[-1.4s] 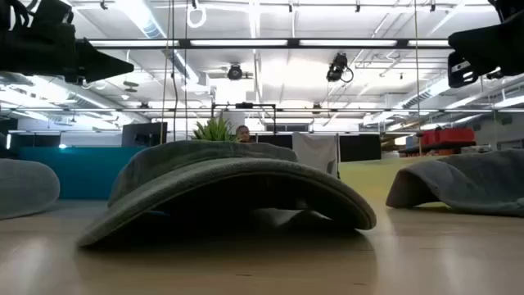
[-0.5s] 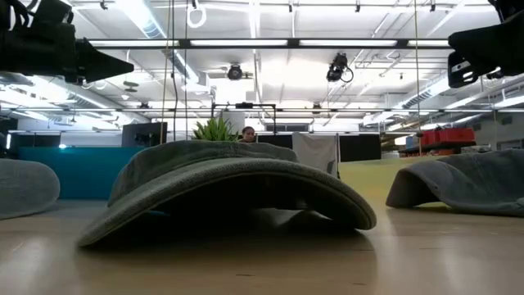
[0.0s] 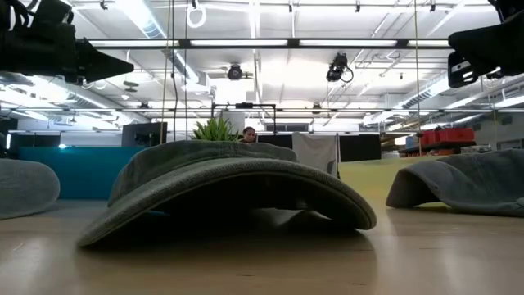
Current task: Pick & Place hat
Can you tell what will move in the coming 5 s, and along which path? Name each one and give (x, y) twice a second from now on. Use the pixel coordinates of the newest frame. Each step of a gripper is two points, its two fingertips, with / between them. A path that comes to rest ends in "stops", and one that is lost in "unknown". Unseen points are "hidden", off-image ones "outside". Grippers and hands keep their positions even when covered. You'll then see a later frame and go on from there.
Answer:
robot's left gripper: (132, 66)/(133, 66) (132, 66)/(133, 66) (132, 66)/(133, 66) (132, 66)/(133, 66) (132, 66)/(133, 66) (132, 66)/(133, 66) (133, 61)/(133, 59) (133, 54)/(132, 53) (127, 24)/(126, 23) (126, 20)/(123, 12) outside
robot's right gripper: (453, 39)/(451, 40) (453, 39)/(451, 40) (453, 39)/(451, 40) (453, 39)/(451, 40) (453, 39)/(451, 40) (453, 39)/(451, 40) (454, 15)/(452, 17) (436, 35)/(435, 36) (433, 14)/(432, 15) outside outside

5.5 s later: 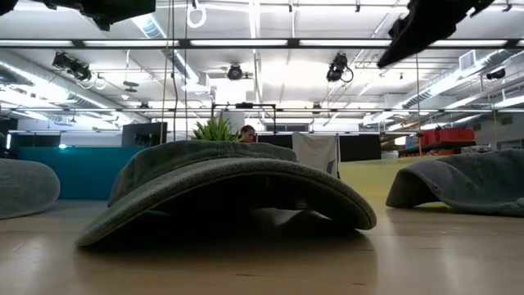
gray denim visor: (468, 183) (468, 183) (465, 186) (457, 177) (360, 66) (390, 94) (389, 115) (388, 137) (399, 132) (405, 132) (406, 160)
robot's left gripper: (155, 6)/(155, 1) (155, 12)/(155, 7) (155, 13)/(155, 8) (155, 15)/(154, 10) stops
robot's right gripper: (385, 66)/(379, 70) (440, 153)/(430, 153) (443, 181)/(435, 178) (414, 154)/(414, 154) (345, 45)/(345, 45) (383, 81)/(383, 81) (398, 131)/(398, 130) (384, 129)/(384, 129) (384, 105)/(384, 105) (385, 125)/(385, 125) (385, 130)/(378, 128)

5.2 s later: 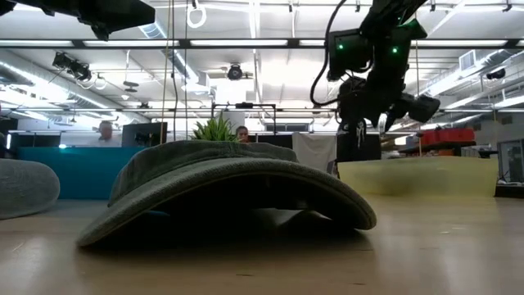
robot's left gripper: (155, 18)/(154, 12) (155, 18)/(154, 12) (155, 18)/(154, 12) (155, 18)/(154, 12) (155, 18)/(154, 12) (155, 18)/(154, 12) (155, 18)/(154, 12) (155, 16)/(154, 10) (155, 12)/(155, 3) (155, 7)/outside outside
robot's right gripper: (386, 131)/(375, 126) (373, 117)/(365, 109) (327, 88)/(327, 86) (321, 87)/(322, 88) (312, 81)/(313, 82) (312, 81)/(313, 82) (305, 75)/(306, 76) (297, 64)/(298, 69) (282, 72)/(283, 79) (278, 110)/(280, 115) (268, 106)/(272, 109)

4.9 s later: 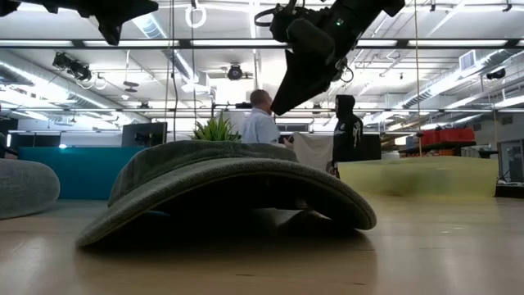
light gray visor: (15, 188) (15, 188) (15, 188) (15, 188) (14, 188) (13, 188) (11, 188) (21, 190) (52, 157) (123, 105) (183, 105)
olive green visor: (225, 188) (225, 188) (225, 188) (225, 188) (225, 188) (225, 188) (225, 188) (225, 188) (237, 188) (258, 187) (261, 187)
robot's left gripper: (157, 3)/outside outside (161, 23)/(153, 13) (164, 25)/(157, 16) (85, 66)/(78, 51) outside outside outside outside (161, 76)/(161, 76) (212, 75)/(212, 75)
robot's right gripper: (272, 110)/(276, 113) (261, 100)/(266, 104) (264, 100)/(266, 107) (277, 76)/(270, 90) (272, 83)/(267, 94) (272, 86)/(265, 94) (262, 85)/(254, 89) (260, 88)/(253, 91) (236, 50)/(230, 58) (220, 13)/(215, 24) (204, 60)/(207, 64)

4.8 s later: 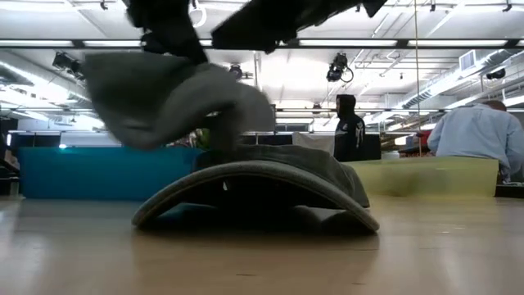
light gray visor: (174, 102) (198, 109) (209, 113) (216, 117) (306, 98) (394, 107) (421, 141) (424, 157) (427, 159) stops
olive green visor: (261, 187) (261, 187) (264, 187) (269, 186) (286, 185) (291, 184) stops
robot's left gripper: (208, 65)/(208, 65) (216, 77)/(216, 77) (220, 65)/(220, 65) (215, 72)/(215, 70) (213, 75)/(213, 71) (200, 85)/(199, 83) (202, 85)/(201, 82) (202, 85)/(201, 82) (202, 85)/(201, 82) (198, 75)/(197, 72) (157, 13)/(156, 8)
robot's right gripper: (212, 38)/(212, 45) (214, 83)/(218, 85) (235, 112)/(239, 111) (236, 111)/(236, 111) (324, 60)/(324, 59) (392, 85)/(391, 85) (413, 130)/(413, 129) (419, 142)/(419, 142) (412, 151)/(410, 146) (379, 113)/(379, 112) (310, 70)/(308, 75)

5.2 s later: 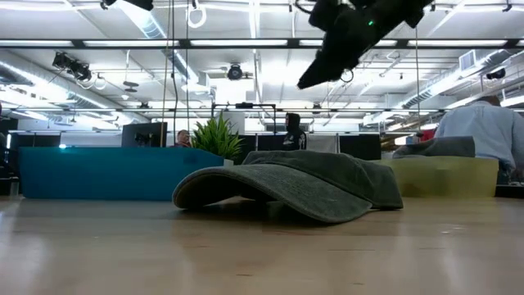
dark green visor: hidden hidden hidden hidden (299, 123) (238, 59) (198, 76) (166, 117) (143, 140) (159, 148) (164, 152)
blue plastic bin: (120, 174) (120, 174) (120, 174) (120, 174) (120, 174) (120, 174) (129, 174) (139, 174) (140, 174) (160, 175) (164, 174)
robot's left gripper: (153, 8)/(152, 3) (154, 10)/(153, 5) (154, 10)/(153, 6) (153, 11)/(152, 6) (155, 12)/(155, 8) (160, 10)/(161, 8) (162, 1)/outside (153, 13)/(155, 11) stops
robot's right gripper: (299, 83)/(297, 87) (274, 157)/(273, 149) (276, 158)/(272, 155) (280, 188)/(277, 184) (294, 142)/(293, 141) outside (159, 81)/(160, 80) (160, 143)/(159, 141) (162, 157)/(161, 153) (169, 154)/(171, 146) (186, 176)/(186, 176)

